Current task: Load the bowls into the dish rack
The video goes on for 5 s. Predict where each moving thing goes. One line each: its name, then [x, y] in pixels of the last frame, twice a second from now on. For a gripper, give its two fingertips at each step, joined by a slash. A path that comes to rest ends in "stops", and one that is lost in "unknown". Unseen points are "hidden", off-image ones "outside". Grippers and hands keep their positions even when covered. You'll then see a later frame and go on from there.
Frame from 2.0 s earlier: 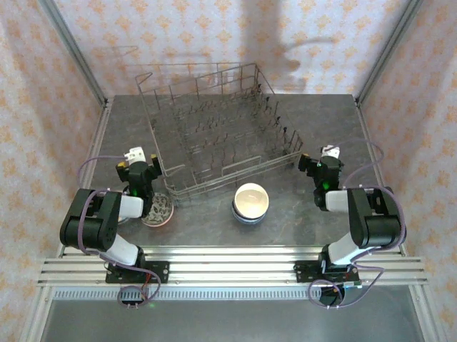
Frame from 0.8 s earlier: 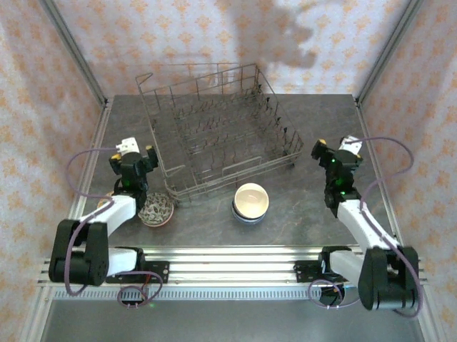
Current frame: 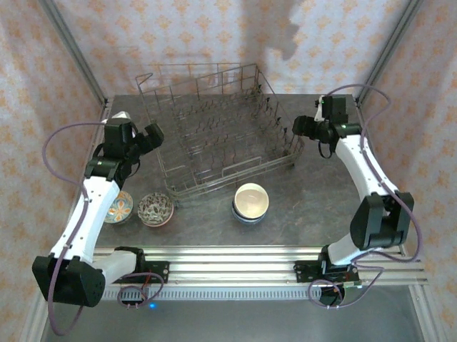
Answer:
gray wire dish rack: [218, 133] [218, 133] [229, 135] [242, 133] [255, 130] stops
robot's left gripper: [131, 144]/[154, 131] [148, 150]/[172, 140] [166, 148]/[191, 140] [188, 139]/[213, 134] [192, 131]/[217, 128] [177, 130]/[204, 128] [164, 147]/[191, 145] [162, 148]/[188, 145] [158, 149]/[184, 145] [160, 142]/[186, 138] [160, 141]/[186, 138]
robot's right gripper: [298, 127]/[317, 131] [293, 134]/[306, 137] [302, 134]/[309, 136] [325, 141]/[333, 144] [329, 136]/[345, 142] [301, 176]/[314, 179] [280, 191]/[292, 191] [272, 194]/[283, 194] [270, 196]/[278, 196] [265, 197]/[274, 198] [266, 200]/[272, 200]

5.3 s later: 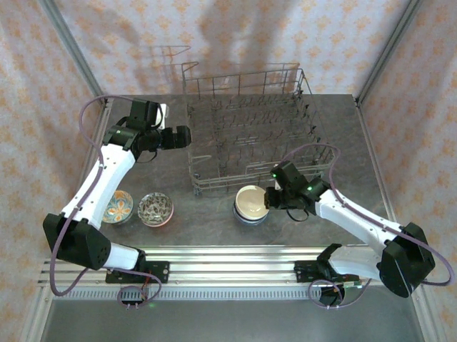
cream bowl: [253, 202] [254, 201] [255, 199] [255, 192] [250, 179] [240, 154] [261, 129] [286, 118] [301, 123] [309, 121] [315, 118]
robot's left gripper: [161, 140]/[186, 137] [162, 138]/[187, 135] [162, 136]/[188, 133] [164, 134]/[189, 131] [164, 129]/[189, 125] [158, 126]/[183, 122] [153, 124]/[179, 119] [156, 121]/[181, 116] [154, 123]/[180, 118] stops
robot's right gripper: [268, 200]/[269, 200] [270, 198]/[270, 198] [272, 196]/[272, 196] [273, 191]/[273, 191] [267, 175]/[267, 175] [256, 153]/[256, 153] [273, 118]/[273, 118] [305, 117]/[305, 117] [319, 121]/[319, 121] [322, 119]/[322, 119] [320, 112]/[320, 112]

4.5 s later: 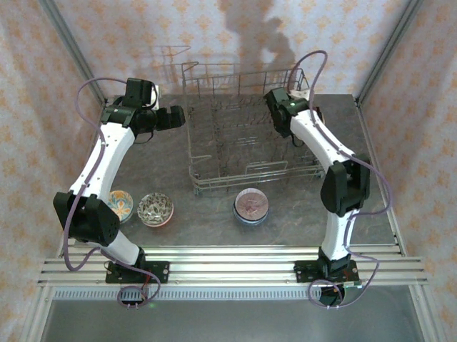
cream bowl: [309, 121] [315, 118] [312, 124] [307, 126] [303, 128] [299, 139] [300, 139] [300, 139] hidden [300, 139] [300, 139]
robot's left gripper: [154, 123]/[179, 118] [155, 126]/[180, 121] [156, 127]/[181, 122] [156, 128]/[181, 122] [156, 128]/[181, 123] [155, 132]/[180, 126] [155, 133]/[180, 126] [159, 133]/[184, 126] [164, 132]/[189, 127] [168, 134]/[192, 130] [164, 133]/[189, 129]
robot's right gripper: [321, 119]/[321, 119] [320, 112]/[320, 112] [315, 118]/[315, 118] [306, 119]/[306, 119] [300, 123]/[301, 121] [294, 134]/[298, 130] [293, 136]/[305, 127] [281, 132]/[302, 125] [275, 157]/[294, 154] [269, 188]/[281, 186] [260, 183]/[271, 181]

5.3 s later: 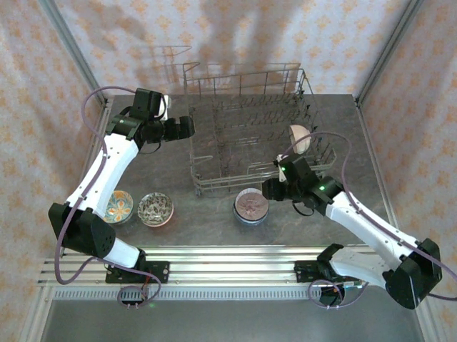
pink striped bowl: [251, 204] [251, 204] [251, 204] [251, 204] [251, 204] [251, 204] [251, 204] [252, 202] [252, 200] [251, 196] [247, 188]
robot's left gripper: [164, 133]/[190, 128] [171, 132]/[196, 128] [190, 123]/[199, 121] [193, 113]/[197, 112] [189, 115]/[202, 112] [180, 116]/[198, 113] [178, 125]/[196, 122] [177, 125]/[196, 122] [176, 123]/[195, 120] [178, 123]/[197, 121] [179, 123]/[199, 121]
robot's right gripper: [265, 188]/[276, 187] [271, 199]/[281, 199] [268, 196]/[277, 196] [268, 194]/[277, 194] [268, 195]/[277, 195] [266, 202]/[275, 202] [263, 201]/[270, 201] [264, 201]/[266, 201] [267, 198]/[267, 198] [267, 191]/[267, 191] [264, 183]/[264, 183]

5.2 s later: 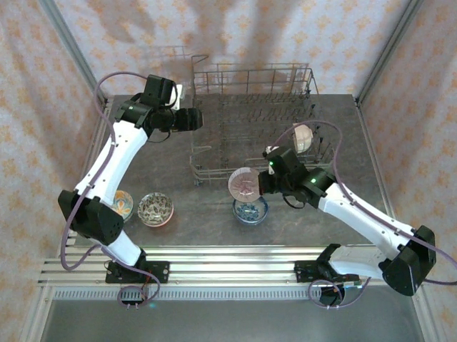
pink striped bowl: [246, 185] [239, 162] [253, 123] [267, 121] [282, 120] [295, 118] [297, 121] [294, 126] [290, 129] [286, 133] [284, 134]
robot's left gripper: [179, 123]/[199, 121] [174, 119]/[194, 118] [156, 124]/[176, 121] [157, 138]/[177, 135] [157, 147]/[176, 143] [163, 159]/[181, 155] [172, 168]/[189, 165] [174, 168]/[191, 165] [164, 160]/[181, 156] [160, 161]/[179, 157] [159, 164]/[177, 159]
robot's right gripper: [262, 179]/[262, 179] [256, 156]/[256, 156] [272, 122]/[272, 122] [292, 113]/[292, 113] [294, 114]/[294, 114] [301, 113]/[301, 113] [302, 115]/[302, 115] [297, 118]/[297, 118] [291, 119]/[291, 119] [285, 124]/[286, 123] [280, 133]/[284, 129]

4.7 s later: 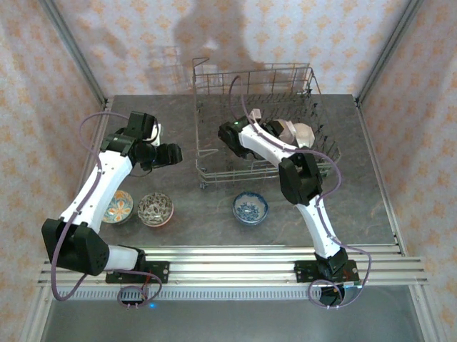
robot's left gripper: [160, 162]/[178, 158] [158, 163]/[176, 158] [161, 166]/[179, 161] [162, 167]/[180, 162] [163, 165]/[181, 161] [164, 164]/[182, 159] [167, 160]/[186, 155] [168, 160]/[187, 156] [171, 160]/[189, 156] stops
robot's right gripper: [282, 130]/[284, 127] [279, 135]/[284, 131] [282, 138]/[290, 132] [280, 140]/[292, 132] [267, 140]/[283, 129] [262, 129]/[283, 116] [265, 132]/[285, 119] [268, 136]/[286, 125] [270, 133]/[284, 124] [270, 131]/[284, 124] [273, 132]/[288, 129]

